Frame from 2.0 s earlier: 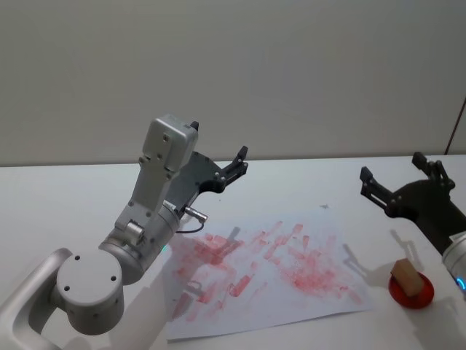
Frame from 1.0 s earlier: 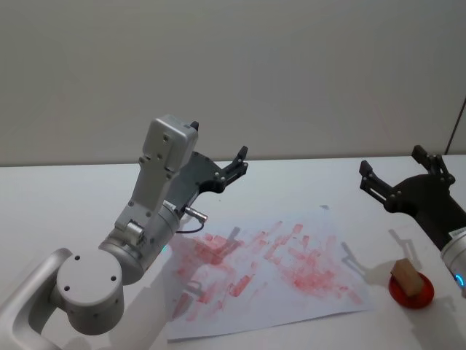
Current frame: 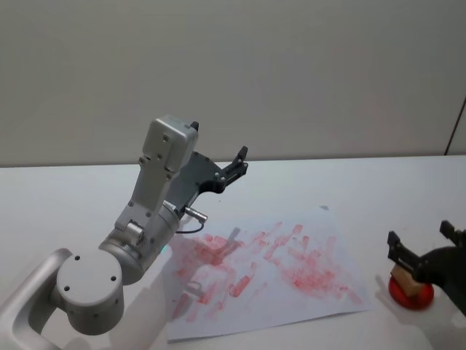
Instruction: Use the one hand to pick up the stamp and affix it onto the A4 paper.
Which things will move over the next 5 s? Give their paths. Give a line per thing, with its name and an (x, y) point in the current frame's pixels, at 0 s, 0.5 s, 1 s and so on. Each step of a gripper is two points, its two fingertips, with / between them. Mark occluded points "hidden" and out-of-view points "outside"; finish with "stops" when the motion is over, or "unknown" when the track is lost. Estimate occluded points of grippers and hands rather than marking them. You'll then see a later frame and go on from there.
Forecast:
robot's right gripper: (391, 238)/(441, 227) (388, 267)/(436, 255) (384, 283)/(430, 270) (379, 286)/(425, 272) (384, 284)/(415, 274) (394, 282)/(405, 278) stops

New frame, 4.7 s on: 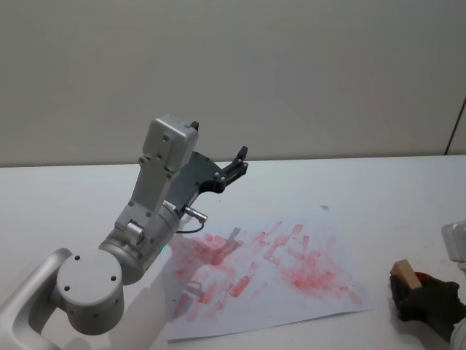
wooden block stamp: (405, 279) (405, 279) (405, 279) (405, 279) (405, 279) (405, 279) (405, 279) (405, 279) (405, 279) (403, 277) (383, 267)
robot's right gripper: (395, 282)/(405, 278) (395, 282)/(405, 278) (395, 282)/(405, 278) (395, 282)/(405, 278) (395, 282)/(405, 278) (395, 282)/(405, 278) (395, 282)/(405, 278) (395, 282)/(405, 278) (395, 282)/(405, 278) (395, 281)/(405, 278) (379, 271)/(388, 266)

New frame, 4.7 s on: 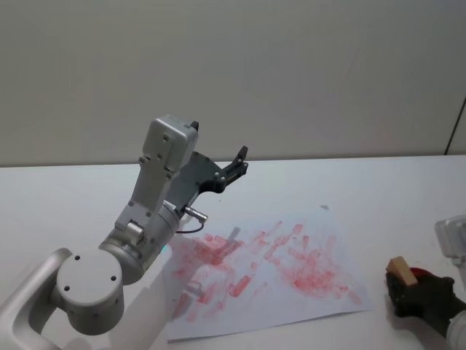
wooden block stamp: (401, 276) (371, 260) (339, 261) (306, 265) (290, 268) (286, 265) (300, 251) (337, 248) (379, 256) (418, 264) (421, 263)
red-stained A4 paper: (259, 271) (259, 271) (258, 271) (256, 271) (252, 273) (249, 272) stops
round red ink pad: (411, 287) (408, 282) hidden hidden (398, 284) (404, 281) stops
robot's right gripper: (391, 279)/(401, 275) (365, 265)/(374, 260) (321, 256)/(329, 249) (291, 273)/(297, 265) (282, 282)/(288, 275) (277, 277)/(284, 269) (287, 253)/(295, 245) (325, 249)/(334, 242) (373, 262)/(383, 257) (409, 267)/(419, 263) (414, 266)/(425, 262)

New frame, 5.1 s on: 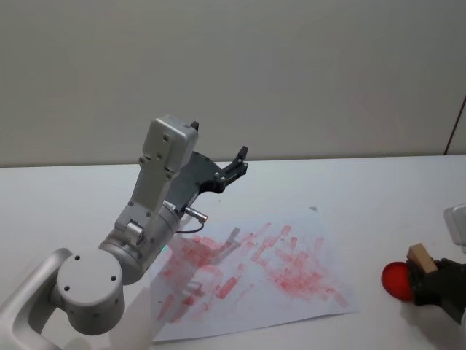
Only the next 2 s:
wooden block stamp: (422, 262) (410, 263) (408, 267) (407, 271) (406, 273)
robot's right gripper: (412, 266)/(423, 262) (400, 267)/(410, 263) (390, 270)/(412, 261) (379, 275)/(422, 258) (377, 276)/(423, 257)

